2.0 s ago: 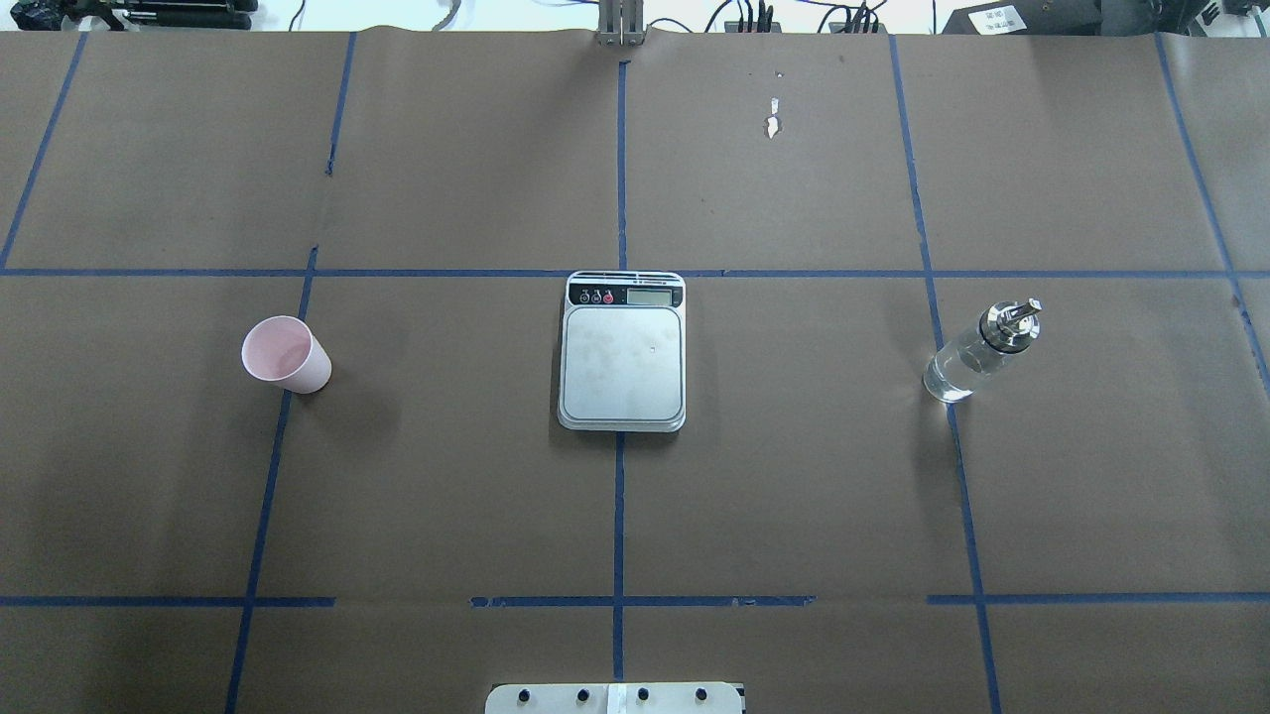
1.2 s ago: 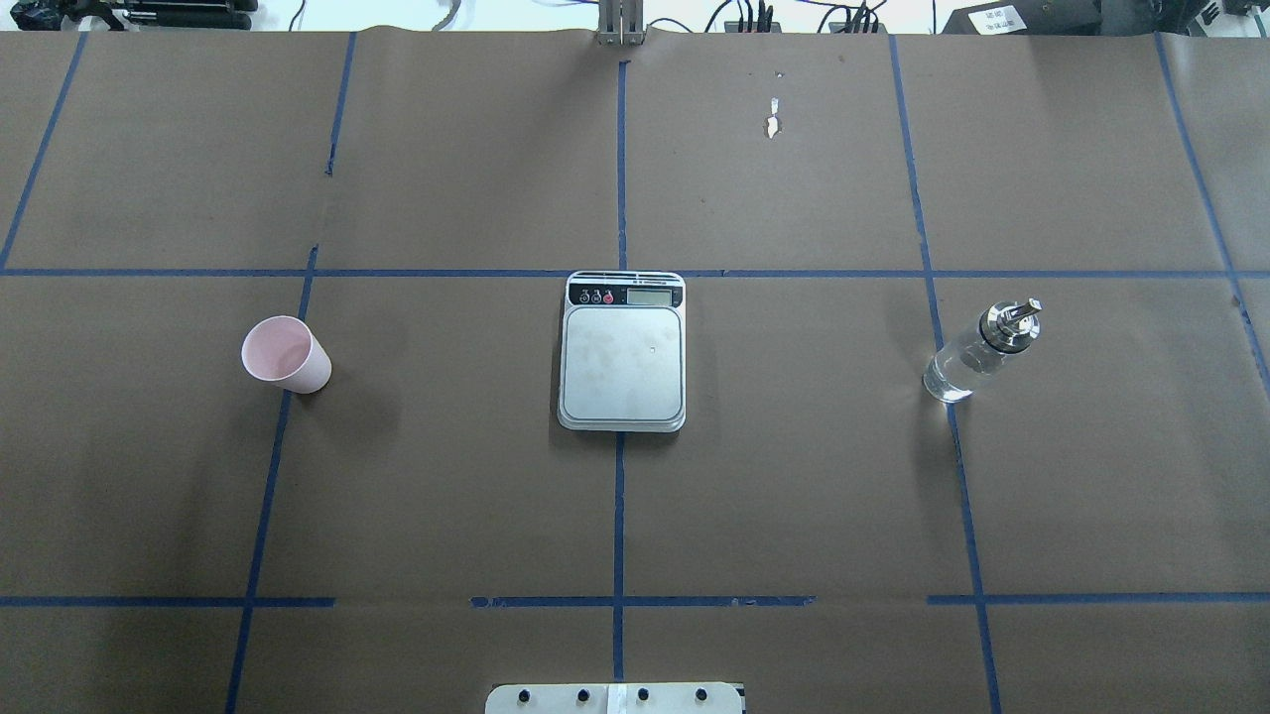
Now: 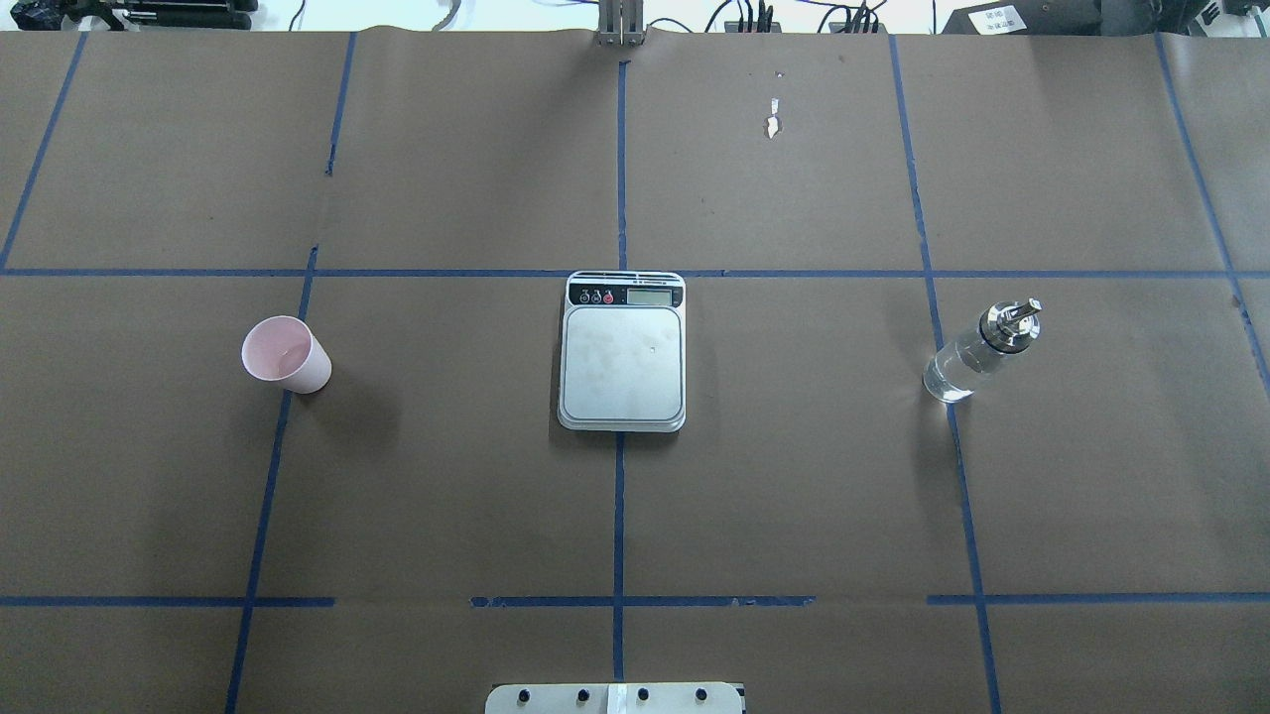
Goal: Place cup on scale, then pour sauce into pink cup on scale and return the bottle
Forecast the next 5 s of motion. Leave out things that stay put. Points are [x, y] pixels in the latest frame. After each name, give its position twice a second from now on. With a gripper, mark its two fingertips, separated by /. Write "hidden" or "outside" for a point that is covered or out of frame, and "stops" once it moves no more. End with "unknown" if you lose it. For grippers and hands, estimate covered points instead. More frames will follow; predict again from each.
robot's left gripper: outside [50, 206]/[137, 203] [77, 298]/[157, 285] [160, 340]/[237, 323] [191, 323]/[266, 307] [206, 342]/[281, 328] [210, 356]/[285, 343] [211, 361]/[285, 349] [219, 365]/[286, 354] [248, 362]/[264, 360] [256, 359]/[258, 358]

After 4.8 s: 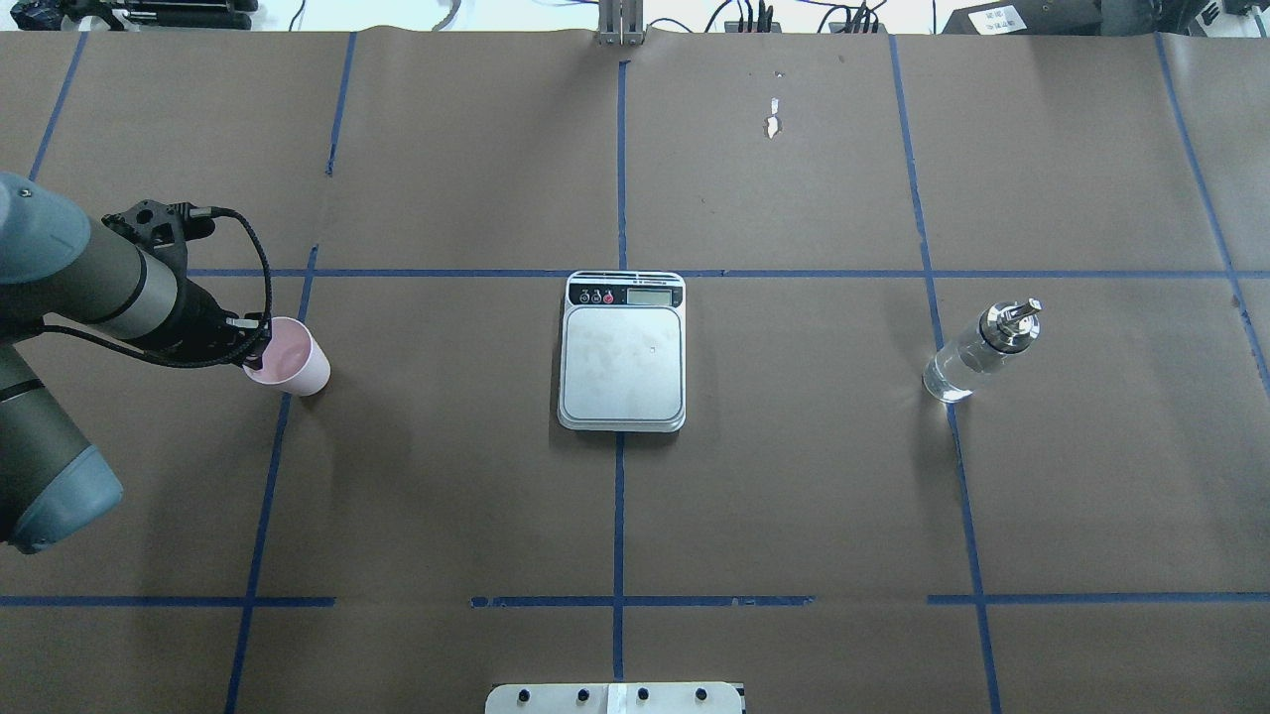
pink cup: [286, 357] [322, 333] [440, 303] [568, 296] [619, 321] [621, 333] [619, 341] stops
robot's left gripper: [255, 361]/[257, 360] [282, 342]/[285, 341] [398, 308]/[401, 307] [547, 307]/[549, 306] [590, 331]/[592, 330] [590, 345]/[593, 344] [586, 348]/[590, 346] [560, 357]/[612, 334] [525, 362]/[602, 329] [449, 337]/[534, 308] [371, 322]/[459, 299]

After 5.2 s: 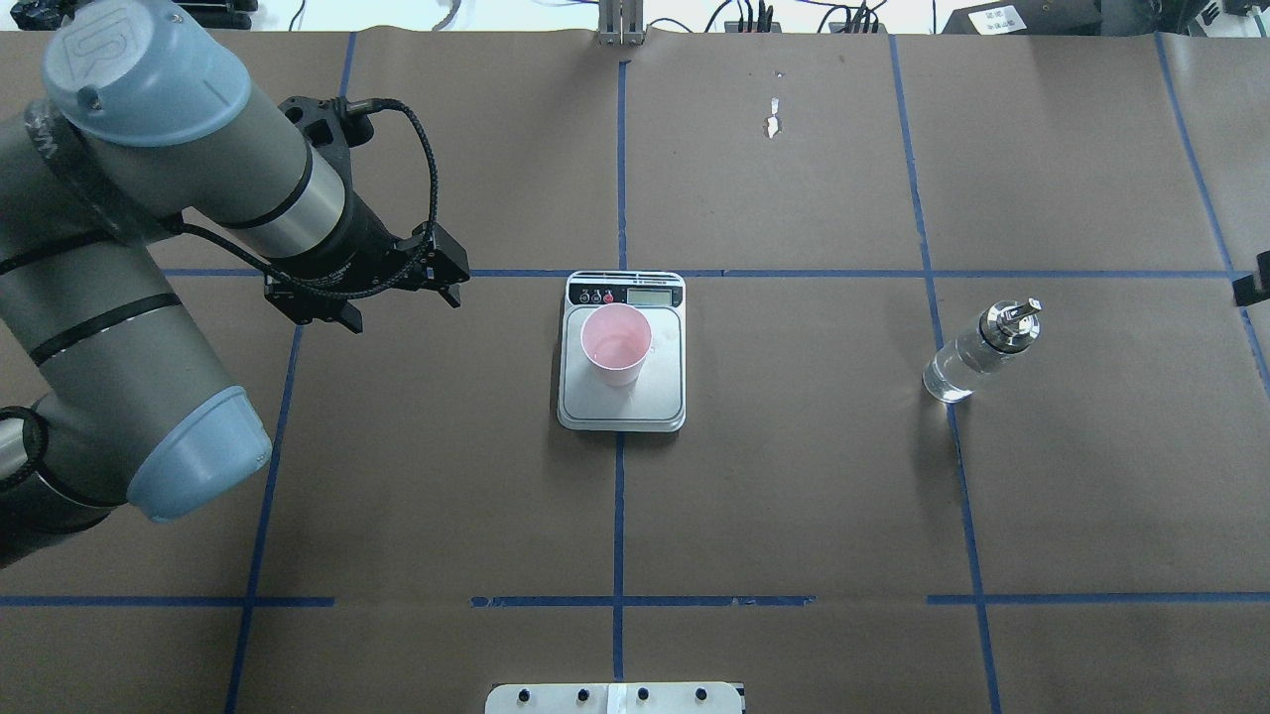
robot's left gripper: [364, 321]/[453, 299] [354, 315]/[443, 295] [304, 321]/[394, 311] [160, 290]/[249, 306] [71, 256]/[160, 283] [64, 254]/[153, 281] stops
robot's right gripper: [1238, 299]/outside [1065, 375]/[1165, 385] [987, 404]/[1082, 406] [994, 398]/[1085, 396] [995, 383]/[1077, 373] [989, 399]/[1070, 383] [977, 407]/[1055, 391] [959, 405]/[1034, 390] [952, 405]/[1026, 390] [950, 402]/[1025, 386] [947, 392]/[1022, 376]

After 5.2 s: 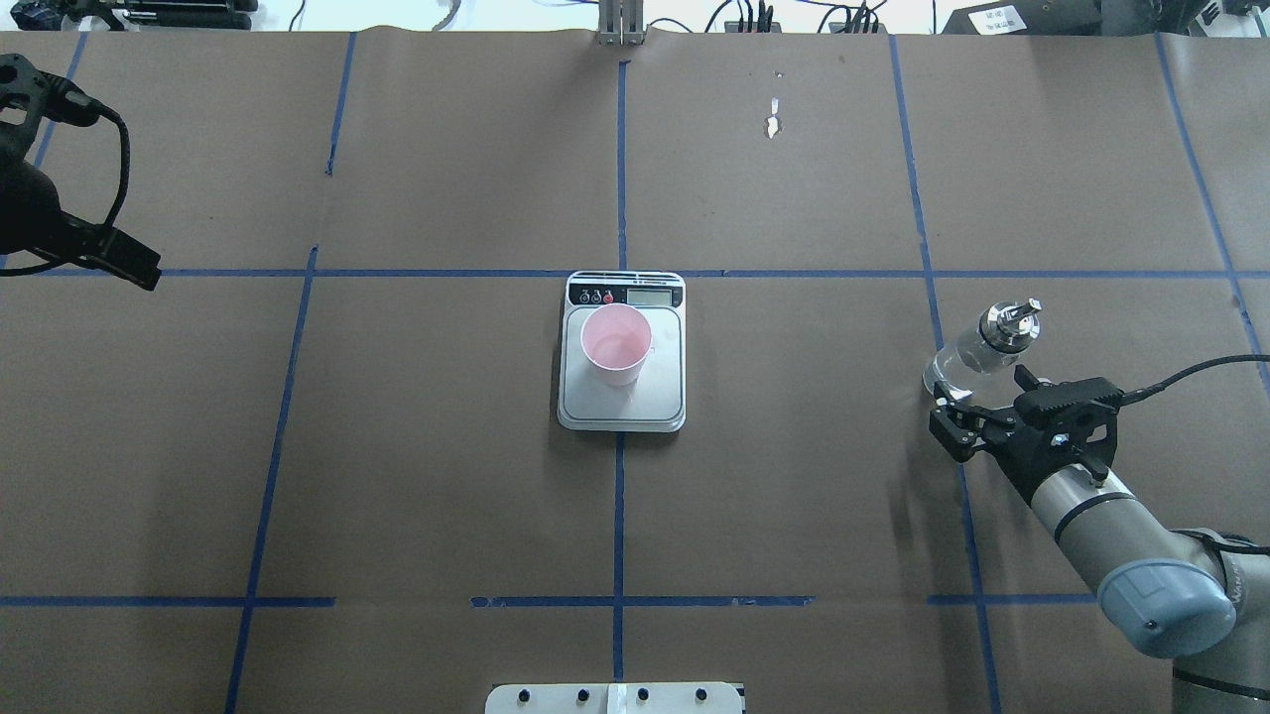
clear glass bottle with metal spout: [978, 353] [978, 353] [978, 353] [978, 353] [978, 353] [973, 335] [964, 277] [924, 246] [877, 226] [854, 220] [838, 217]
robot's left gripper: [61, 253]/[150, 280] [62, 253]/[151, 280] [62, 253]/[151, 280] [64, 252]/[153, 278] [64, 250]/[153, 277] [63, 250]/[153, 277] [48, 245]/[137, 275] outside/[61, 261] outside/[39, 246] outside/[11, 227] outside/[15, 215]
robot's right gripper: [939, 386]/[1014, 371] [933, 375]/[1006, 361] [932, 364]/[1006, 351] [926, 359]/[999, 346] [929, 353]/[996, 341] [923, 320]/[976, 309] [917, 287]/[974, 271] [880, 264]/[940, 245] [828, 242]/[890, 215] [822, 236]/[882, 206] [823, 226]/[883, 193]

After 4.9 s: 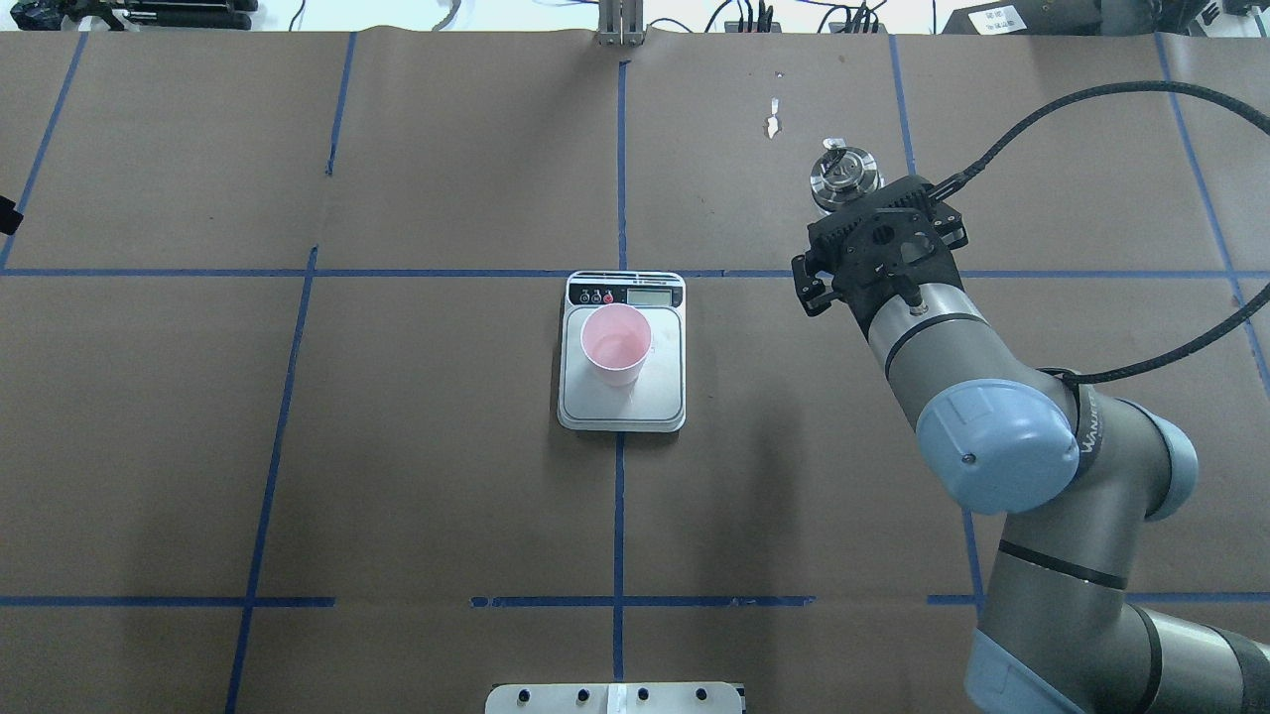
clear glass bottle with metal spout: [839, 214] [827, 231] [796, 266] [776, 268] [770, 257] [765, 246] [764, 236] [762, 243] [759, 252] stops
robot's left gripper: outside/[13, 218] outside outside outside stops
robot's right gripper: [821, 227]/[881, 195] [809, 243]/[865, 206] [786, 274]/[834, 235] [769, 265]/[810, 228] [764, 249]/[799, 213] [766, 243]/[795, 208] [768, 234]/[791, 198] [770, 237]/[787, 203] [769, 244]/[781, 212] stops

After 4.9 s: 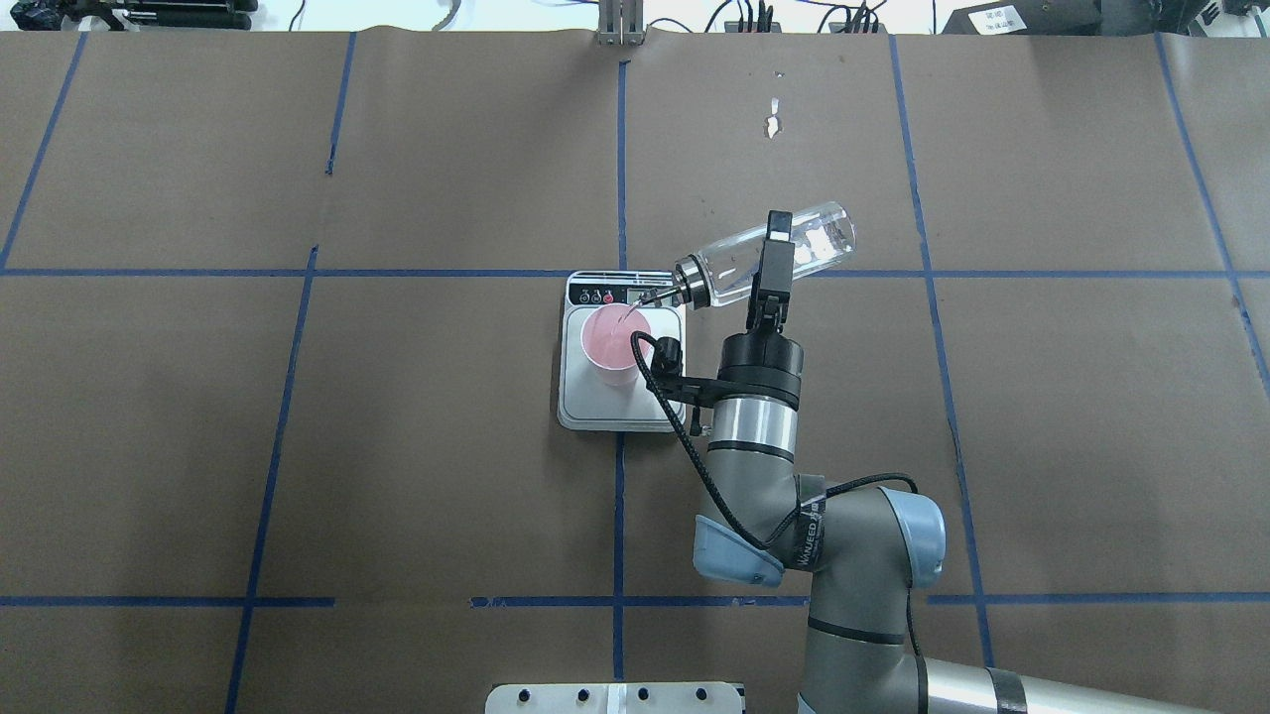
clear glass bottle with metal spout: [760, 256] [760, 256] [760, 256] [759, 255] [757, 254] [756, 253] [754, 252] [751, 251] [754, 243] [774, 248] [802, 264]
robot's right gripper: [774, 246]/[781, 215] [773, 246]/[781, 215] [774, 246]/[782, 215] [775, 246]/[782, 215] [772, 246]/[781, 215] [768, 244]/[778, 213] [764, 244]/[776, 213] [757, 243]/[777, 209] [751, 234]/[790, 197] [759, 244]/[816, 214] [780, 258]/[843, 245]

